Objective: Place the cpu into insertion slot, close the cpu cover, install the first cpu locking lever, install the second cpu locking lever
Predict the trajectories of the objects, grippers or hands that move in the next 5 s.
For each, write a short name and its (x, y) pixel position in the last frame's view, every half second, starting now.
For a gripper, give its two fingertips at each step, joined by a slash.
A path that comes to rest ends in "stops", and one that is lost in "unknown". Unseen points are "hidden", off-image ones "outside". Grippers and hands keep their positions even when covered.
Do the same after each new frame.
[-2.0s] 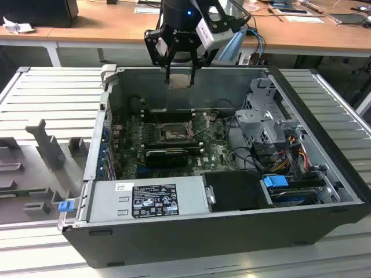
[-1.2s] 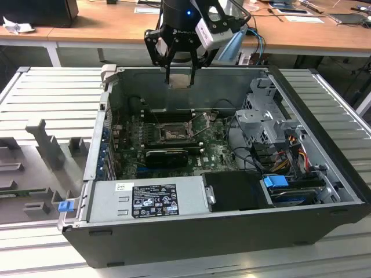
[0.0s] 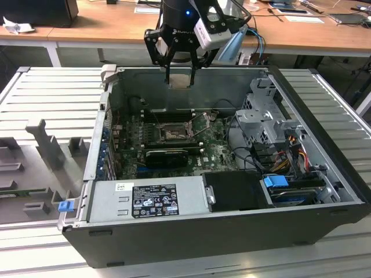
gripper: (190, 83)/(169, 82) (190, 84)/(169, 82) (190, 84)/(169, 83) (190, 85)/(169, 84) (190, 86)/(170, 83) (191, 87)/(170, 83) (191, 88)/(172, 83) (191, 89)/(173, 83) stops

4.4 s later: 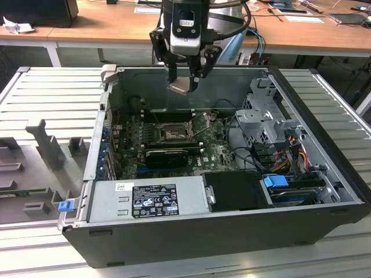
gripper: (192, 91)/(174, 83) (192, 91)/(175, 83) (192, 92)/(176, 83) (192, 93)/(177, 84) (191, 94)/(178, 84) (189, 95)/(177, 85) (188, 96)/(177, 86) (188, 97)/(178, 86) (187, 98)/(178, 86) stops

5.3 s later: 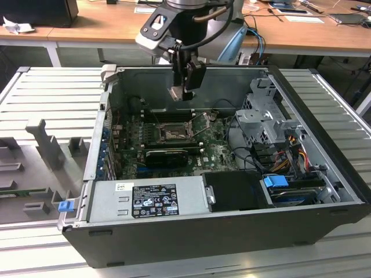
silver cpu chip: (182, 92) (182, 93) (182, 94) (182, 94) (182, 95) (182, 96) (182, 97) (182, 99) (182, 100) stops
gripper: (186, 100)/(179, 88) (186, 101)/(179, 89) (185, 102)/(180, 89) (185, 102)/(180, 90) (185, 103)/(180, 91) (184, 104)/(181, 91) (184, 105)/(181, 92) (184, 107)/(181, 94) (183, 108)/(181, 96) stops

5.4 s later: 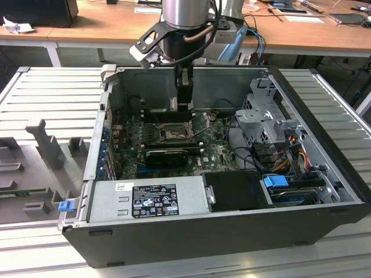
silver cpu chip: (182, 104) (181, 108) (181, 111) (180, 113) (180, 115) (179, 116) (179, 116) (179, 117) (178, 117) (178, 119) (178, 121)
gripper: (182, 113)/(182, 100) (182, 116)/(181, 104) (182, 119)/(181, 106) (180, 120)/(179, 108) (180, 123)/(179, 110) (179, 123)/(178, 111) (179, 124)/(178, 111) (179, 124)/(178, 112) (178, 125)/(177, 113) (178, 126)/(177, 114) (178, 128)/(177, 116)

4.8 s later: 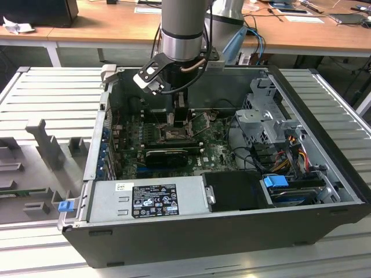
silver cpu chip: (178, 120) (178, 122) (178, 124) (178, 125) (178, 127) (177, 128) stops
gripper: (178, 127)/(177, 115) (178, 129)/(177, 117) (178, 131)/(176, 119) (178, 132)/(176, 120) (177, 134)/(176, 122) (177, 135)/(176, 123) (177, 136)/(175, 124) stops

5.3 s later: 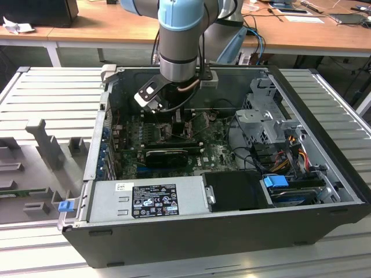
gripper: (176, 138)/(174, 127) (175, 139)/(174, 127) (176, 139)/(174, 127) (176, 139)/(174, 126) (176, 137)/(175, 127) (175, 132)/(175, 131) (175, 130)/(175, 130) (175, 129)/(175, 129) stops

